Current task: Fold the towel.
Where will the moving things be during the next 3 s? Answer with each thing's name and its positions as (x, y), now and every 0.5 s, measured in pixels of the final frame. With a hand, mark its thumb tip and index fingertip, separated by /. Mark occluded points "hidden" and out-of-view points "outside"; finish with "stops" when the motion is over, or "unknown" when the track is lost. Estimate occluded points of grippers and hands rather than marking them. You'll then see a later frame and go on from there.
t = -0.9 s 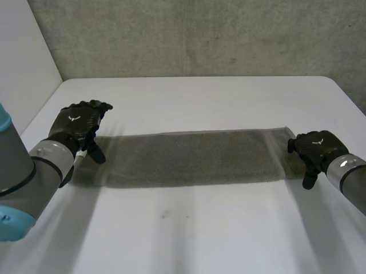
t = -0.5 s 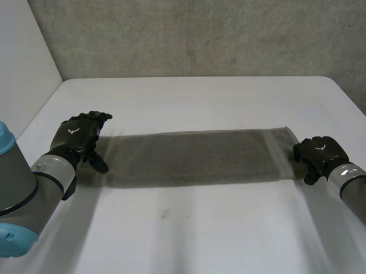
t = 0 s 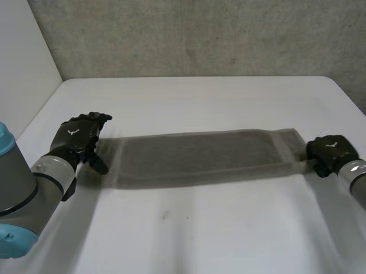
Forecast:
gray towel: (198, 158) (248, 167) (228, 168) (207, 169) (192, 172) (183, 174) (182, 174)
left hand: (105, 172)/(110, 118) (102, 170)/(108, 115) (103, 171)/(108, 116) (103, 172)/(109, 116) (104, 172)/(109, 117) (113, 161)/(117, 104) (125, 144)/(129, 84)
right hand: (317, 171)/(309, 158) (357, 128)/(351, 114) (310, 159)/(299, 131) (264, 191)/(248, 147) (211, 174)/(197, 144) (188, 164)/(173, 132) (204, 175)/(180, 121)

